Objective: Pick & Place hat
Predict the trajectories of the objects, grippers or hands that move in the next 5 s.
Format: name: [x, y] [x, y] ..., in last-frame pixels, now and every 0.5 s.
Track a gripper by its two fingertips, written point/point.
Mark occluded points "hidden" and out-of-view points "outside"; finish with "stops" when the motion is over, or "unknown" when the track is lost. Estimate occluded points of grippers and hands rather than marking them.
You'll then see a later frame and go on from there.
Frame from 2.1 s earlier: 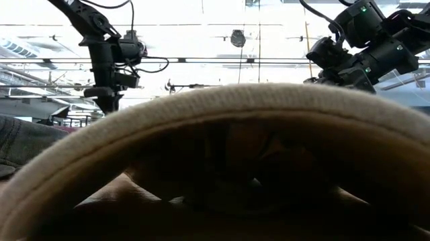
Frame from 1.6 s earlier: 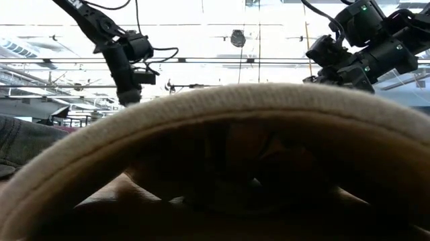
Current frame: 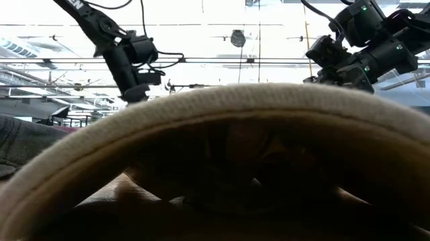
robot's left gripper: [149, 125]/[150, 125] [141, 138]/[142, 141] [152, 121]/[153, 123] [162, 106]/[162, 106] [155, 111]/[152, 109] [149, 114]/[146, 112] [138, 118]/[133, 115] [137, 119]/[129, 115] [133, 122]/[128, 121] [134, 121]/[129, 121] [131, 122]/[127, 125]
robot's right gripper: [295, 107]/[293, 107] [292, 102]/[290, 102] [292, 103]/[290, 102] [287, 96]/[286, 96] stops

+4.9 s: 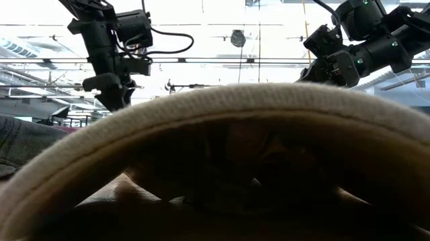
robot's left gripper: [131, 122]/[127, 124] [126, 135]/[123, 138] [133, 147]/[131, 150] [134, 148]/[133, 150] [133, 145]/[132, 147] [131, 146]/[130, 148] [131, 146]/[130, 149] [130, 141]/[128, 146] [124, 108]/[124, 109] [131, 77]/[127, 70] [189, 66]/[178, 52]
robot's right gripper: [286, 94]/[285, 94] [286, 94]/[285, 94] [288, 97]/[286, 97] [288, 97]/[286, 97] [290, 101]/[289, 101] [290, 100]/[288, 101] [289, 100]/[288, 100] [288, 97]/[286, 98] [295, 109]/[293, 108] [292, 101]/[290, 101] [288, 92]/[286, 94]

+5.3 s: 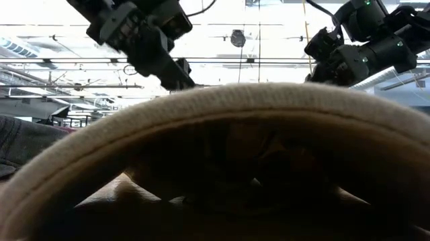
robot's left gripper: [200, 95]/[187, 85] [217, 87]/[205, 78] [224, 80]/[217, 68] [230, 54]/[231, 35] [227, 44]/[230, 20] [228, 19]/outside [228, 25]/outside [228, 24]/outside [228, 24]/outside [244, 37]/[244, 2] [221, 68]/[215, 42]
robot's right gripper: [292, 99]/[290, 100] [289, 102]/[289, 103] [288, 103]/[288, 105] [298, 98]/[297, 102] [323, 78]/[318, 84] [320, 69]/[315, 75] [318, 69]/[314, 75] [318, 69]/[314, 75] [318, 69]/[314, 75] [318, 71]/[314, 76] [319, 74]/[315, 79]

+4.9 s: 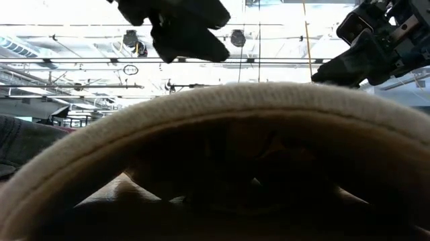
beige baseball cap: [230, 155] [230, 155] [230, 154] [230, 153] [231, 151] [230, 150] [223, 139] [214, 112] [178, 88] [139, 75] [126, 80]
robot's left gripper: [229, 61]/[226, 31] [203, 67]/[182, 23] [216, 125]/[204, 104] [213, 124]/[208, 115] [210, 127]/[205, 119] [211, 128]/[208, 121] [205, 132]/[205, 131] [208, 111]/[207, 111] [173, 52]/[173, 52] [139, 54]/[139, 54] [119, 54]/[119, 54]
robot's right gripper: [319, 74]/[315, 79] [320, 75]/[316, 81] [320, 76]/[316, 81] [321, 78]/[317, 83] [321, 77]/[317, 83] [321, 78]/[317, 83] [322, 81]/[318, 86] [322, 81]/[318, 86] [323, 83]/[319, 88] [324, 87]/[320, 91] [325, 90]/[321, 94]

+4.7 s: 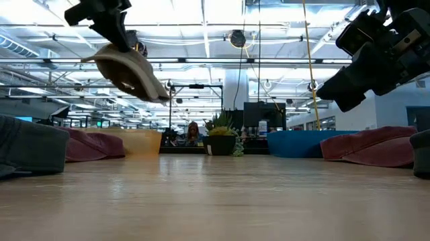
beige baseball cap: [128, 72] [125, 85] [122, 98] [118, 122] [117, 132] stops
robot's left gripper: [130, 53]/[130, 53] [119, 57]/[119, 57] [127, 83]/[127, 83] [120, 113]/[120, 113] [117, 122]/[117, 122] [116, 107]/[117, 110] [120, 114]/[123, 116] [110, 130]/[113, 132] [113, 128]/[116, 130] [134, 84]/[137, 84] [111, 131]/[115, 133]
robot's right gripper: [325, 89]/[321, 93] [325, 90]/[321, 94] [326, 92]/[322, 96] [321, 98]/[318, 101] [320, 98]/[318, 101] [325, 97]/[321, 100] [323, 91]/[319, 95] [320, 88]/[316, 92] [319, 85]/[316, 89] [315, 74]/[312, 78] [305, 72]/[302, 75]

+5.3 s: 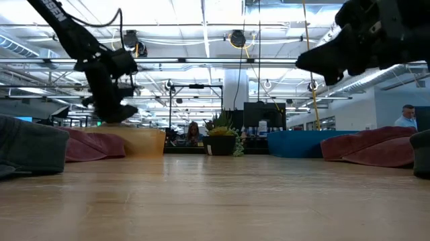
dark green cap: [425, 153] [425, 153] [425, 153] [425, 153] [425, 153] [425, 153] [421, 153] [416, 152] [411, 152] stops
robot's left gripper: [118, 129]/[122, 130] [152, 74]/[154, 72] [171, 16]/[171, 13] [169, 19]/[168, 16] [168, 23]/[167, 20] [170, 18]/[169, 14] [179, 6]/[178, 2] [186, 1]/outside [186, 4]/outside [186, 5]/[185, 0] [185, 9]/[185, 5]
robot's right gripper: [301, 62]/[299, 65] [295, 69]/[294, 71] [338, 67]/[337, 70] [388, 93]/[382, 95] outside/[426, 82] outside outside outside outside outside outside

